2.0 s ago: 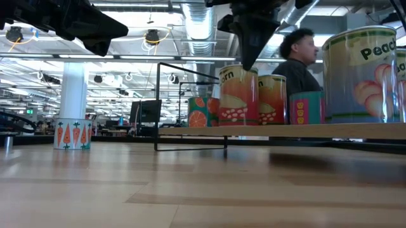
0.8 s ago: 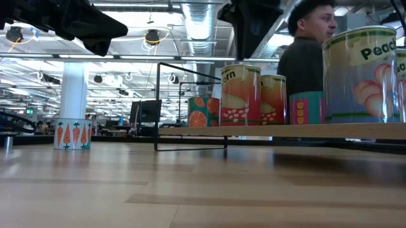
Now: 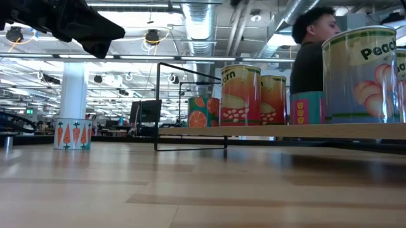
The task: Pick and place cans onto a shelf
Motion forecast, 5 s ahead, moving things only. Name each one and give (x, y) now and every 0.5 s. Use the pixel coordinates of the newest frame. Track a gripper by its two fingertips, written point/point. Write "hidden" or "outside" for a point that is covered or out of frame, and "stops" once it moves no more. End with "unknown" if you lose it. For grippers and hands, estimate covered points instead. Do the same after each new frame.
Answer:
white carrot can: (72, 134) (72, 134) (72, 134) (72, 134) (72, 134) (79, 135) (139, 138) (183, 139) stops
robot's left gripper: (123, 33)/(123, 33) (123, 32)/(123, 32) (114, 44)/(114, 44) (76, 95)/(74, 94) (77, 119)/(75, 124) (80, 126)/(79, 127) (124, 99)/(124, 99) (190, 123)/(190, 123) (186, 70)/(181, 69) (149, 40)/(148, 38) (122, 40)/(122, 40)
robot's right gripper: (238, 9)/(238, 9) outside outside outside outside outside outside outside outside outside outside

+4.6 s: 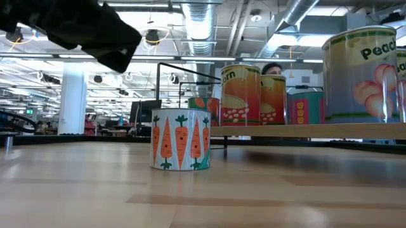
white carrot can: (181, 139) (181, 139) (183, 139) (195, 139) (211, 136) (239, 122) (267, 107) (285, 98) (286, 101) (285, 104) (286, 104)
robot's left gripper: (139, 42)/(139, 41) (119, 44)/(119, 44) (116, 54)/(116, 54) (115, 56)/(115, 55) (115, 57)/(115, 57) (115, 58)/(115, 58) (114, 57)/(114, 57) (114, 57)/(114, 57) (114, 57)/(114, 57) (114, 57)/(114, 57) (121, 60)/(121, 60)
robot's right gripper: outside outside/(200, 5) (189, 95)/(183, 92) (197, 121)/(193, 120) (216, 102)/(216, 102) (263, 52)/(263, 53) (276, 81)/(276, 82) (278, 82)/(278, 82) (282, 83)/(281, 83) (281, 83)/(279, 84) (270, 49)/(269, 50)

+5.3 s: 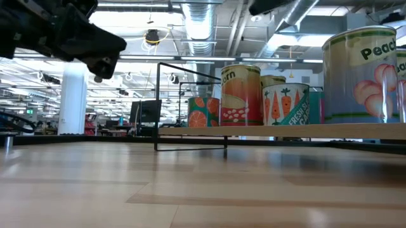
robot's left gripper: (124, 45)/(124, 45) (138, 44)/(138, 44) (131, 45)/(130, 44) (125, 59)/(125, 59) (114, 57)/(114, 57) (108, 54)/(108, 54) stops
robot's right gripper: (253, 11)/(253, 11) (274, 16)/(274, 16) (300, 32)/(300, 32) (324, 41)/(324, 41) (317, 57)/(316, 58) (313, 63)/(313, 63) stops

